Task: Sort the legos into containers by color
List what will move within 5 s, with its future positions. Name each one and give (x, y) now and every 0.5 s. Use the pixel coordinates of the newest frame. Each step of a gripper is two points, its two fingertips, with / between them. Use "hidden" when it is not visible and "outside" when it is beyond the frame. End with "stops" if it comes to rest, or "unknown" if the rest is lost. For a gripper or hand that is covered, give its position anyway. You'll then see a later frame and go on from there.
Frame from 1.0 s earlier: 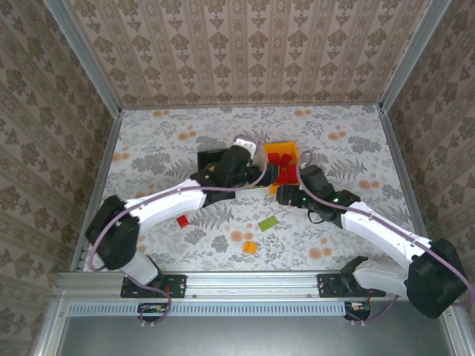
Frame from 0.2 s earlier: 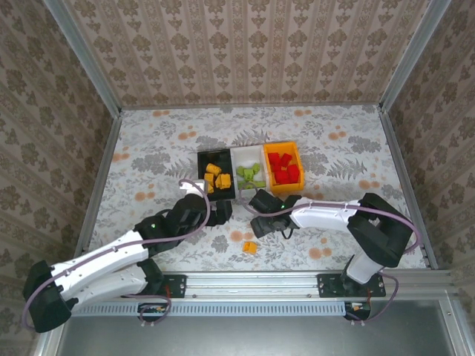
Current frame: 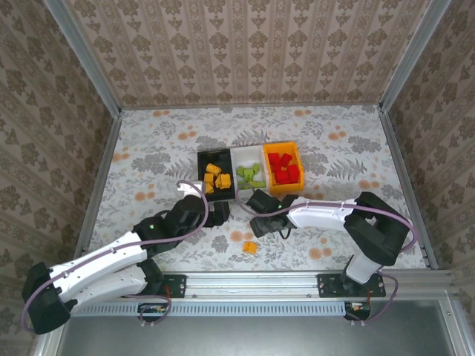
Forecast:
robot's left gripper: (198, 203)/(224, 204) (196, 204)/(222, 204) (191, 206)/(217, 206) (171, 216)/(198, 211) (166, 228)/(189, 219) (171, 227)/(186, 221) (173, 225)/(180, 222) (212, 195)/(219, 195) (271, 157)/(279, 158) (253, 164)/(276, 169) (241, 232)/(261, 247)
robot's right gripper: (259, 227)/(277, 219) (260, 226)/(274, 219) (251, 196)/(267, 191) (237, 161)/(261, 157) (245, 165)/(269, 162) (250, 163)/(275, 160) (256, 173)/(281, 171) (276, 186)/(301, 186) (287, 191)/(313, 192) stops

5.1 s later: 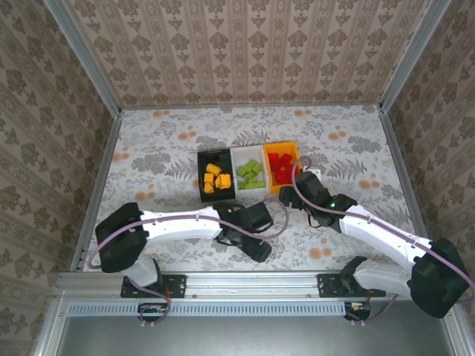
robot's left gripper: (244, 239)/(262, 253) (244, 242)/(257, 253) (247, 243)/(255, 251) (235, 216)/(244, 221) (206, 173)/(217, 173) (194, 156)/(221, 155) (134, 164)/(162, 158) (133, 171)/(159, 167) (137, 171)/(163, 169) stops
robot's right gripper: (286, 192)/(312, 193) (288, 191)/(313, 193) (290, 191)/(316, 194) (290, 191)/(316, 193) (291, 190)/(317, 193) (293, 186)/(319, 189) (303, 178)/(330, 186) (312, 175)/(339, 183) (338, 171)/(365, 179) (321, 170)/(347, 172) (321, 164)/(347, 166)

